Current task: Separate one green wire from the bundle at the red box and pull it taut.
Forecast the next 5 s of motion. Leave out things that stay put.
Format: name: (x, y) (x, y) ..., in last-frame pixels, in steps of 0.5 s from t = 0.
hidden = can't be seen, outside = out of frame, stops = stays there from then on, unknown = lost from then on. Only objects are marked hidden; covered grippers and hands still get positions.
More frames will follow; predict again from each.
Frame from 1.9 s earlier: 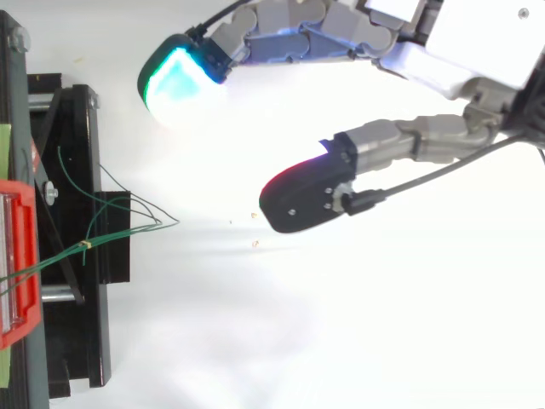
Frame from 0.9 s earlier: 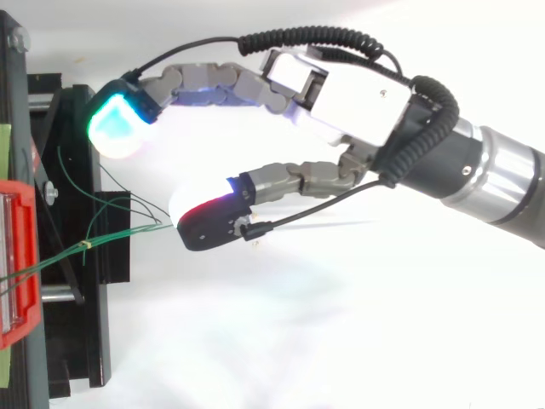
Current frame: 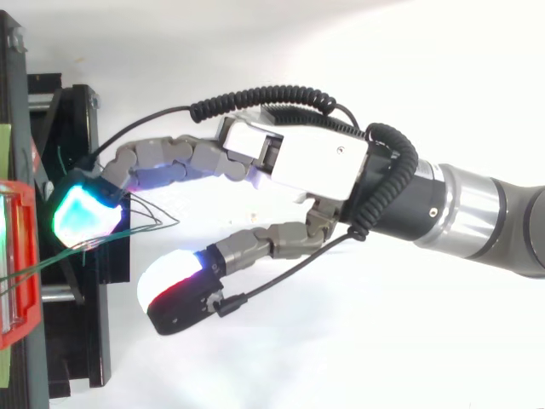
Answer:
bundle of green wires: (104, 228) (107, 265) (113, 264) (113, 261) (113, 257) (115, 254) (116, 237) (115, 216) (116, 211) (119, 213) (122, 216)
robot's hand: (148, 243) (150, 277) (152, 278) (137, 260) (131, 263) (131, 263) (134, 252) (136, 212) (139, 221) (133, 226) (149, 224)

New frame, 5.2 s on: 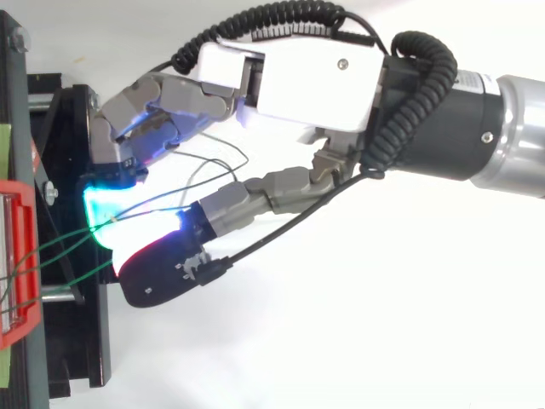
bundle of green wires: (123, 216) (122, 213) (121, 209) (120, 205) (116, 206) (119, 211) (120, 216) (119, 224) (107, 239) (108, 241) (109, 246)
robot's hand: (152, 219) (150, 202) (158, 198) (145, 192) (147, 194) (144, 199) (144, 201) (149, 201) (145, 201) (144, 201) (165, 208)

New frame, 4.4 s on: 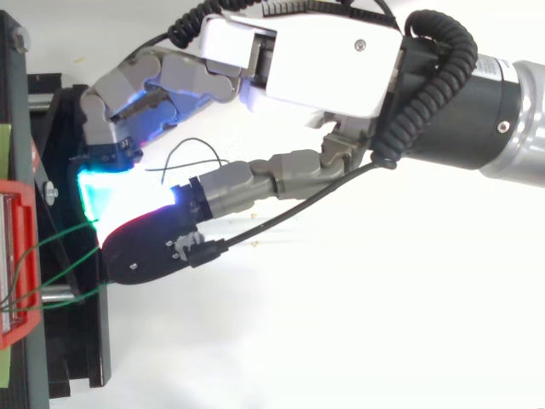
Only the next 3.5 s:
bundle of green wires: (107, 240) (109, 245) (111, 249) (113, 253) stops
robot's hand: (145, 201) (156, 202) (193, 220) (208, 232) stops

